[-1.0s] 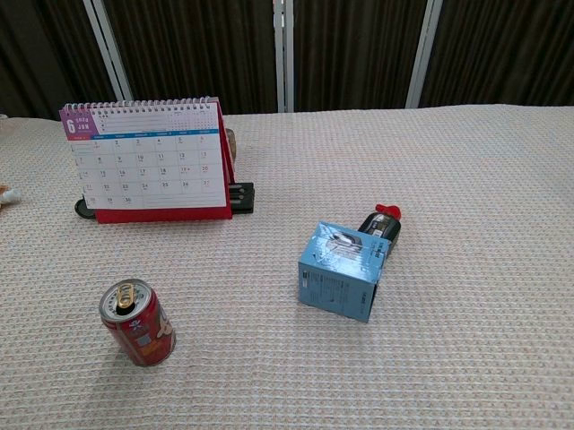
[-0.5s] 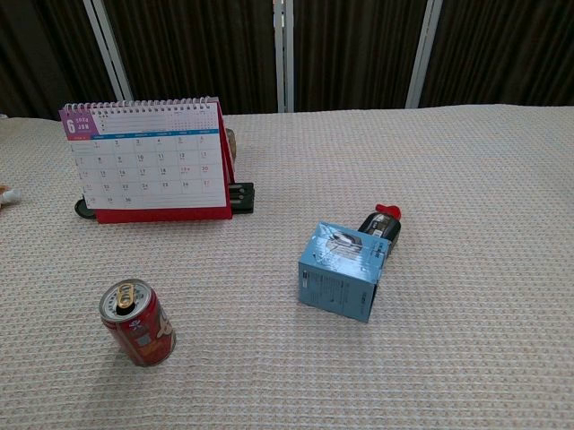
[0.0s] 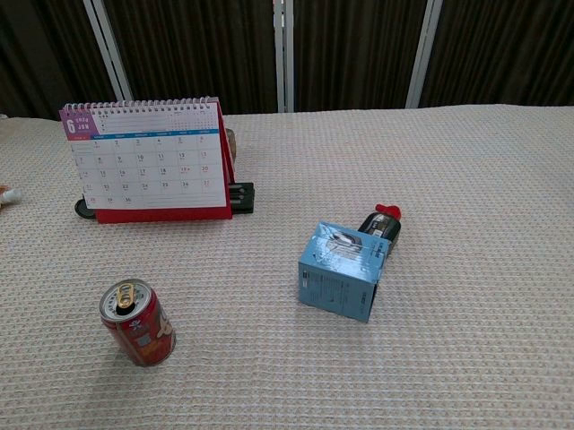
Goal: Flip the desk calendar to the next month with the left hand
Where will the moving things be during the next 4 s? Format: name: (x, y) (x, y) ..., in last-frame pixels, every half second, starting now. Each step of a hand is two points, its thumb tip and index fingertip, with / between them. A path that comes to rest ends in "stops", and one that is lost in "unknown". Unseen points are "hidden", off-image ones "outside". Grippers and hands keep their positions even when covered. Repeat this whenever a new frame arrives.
red spiral desk calendar: (150, 160) (150, 160) (150, 160) (150, 160) (150, 160) (155, 158) (160, 155) stops
left robot hand: outside (0, 219)/(6, 173) (37, 234)/(56, 185) (65, 244)/(81, 199) (78, 244)/(95, 200) (106, 223)/(120, 179) (130, 202)/(148, 153) (97, 93)/(125, 42) (86, 144)/(112, 65)

